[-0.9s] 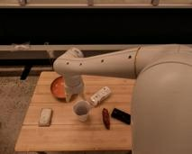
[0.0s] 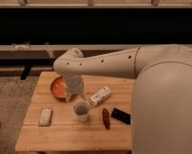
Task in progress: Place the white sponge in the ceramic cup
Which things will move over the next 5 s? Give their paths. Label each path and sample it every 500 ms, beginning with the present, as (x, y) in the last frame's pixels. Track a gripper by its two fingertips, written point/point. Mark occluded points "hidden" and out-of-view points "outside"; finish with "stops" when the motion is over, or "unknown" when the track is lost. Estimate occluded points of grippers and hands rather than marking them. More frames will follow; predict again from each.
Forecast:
robot's right gripper: (67, 102)/(85, 100) (67, 102)/(85, 100) (67, 102)/(85, 100) (66, 102)/(85, 100) (56, 102)/(75, 99) (31, 107)/(51, 103) (27, 116)/(46, 111) (29, 117)/(47, 112) (34, 116)/(52, 112) (35, 117)/(53, 113) (40, 116)/(52, 114)

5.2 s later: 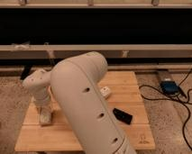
white sponge: (46, 116) (42, 111) (38, 103) (49, 92) (60, 90) (69, 93) (75, 95) (80, 99) (81, 100) (81, 102) (81, 108)
robot's right gripper: (41, 114)/(49, 113) (40, 109)/(41, 109) (35, 100)/(36, 99) (46, 88)/(48, 88) (58, 85)/(59, 84) (66, 87)/(68, 87) (74, 90)/(75, 89) (76, 93)/(81, 92) (71, 95)/(87, 93) (70, 96)/(89, 92) (70, 96)/(89, 92)

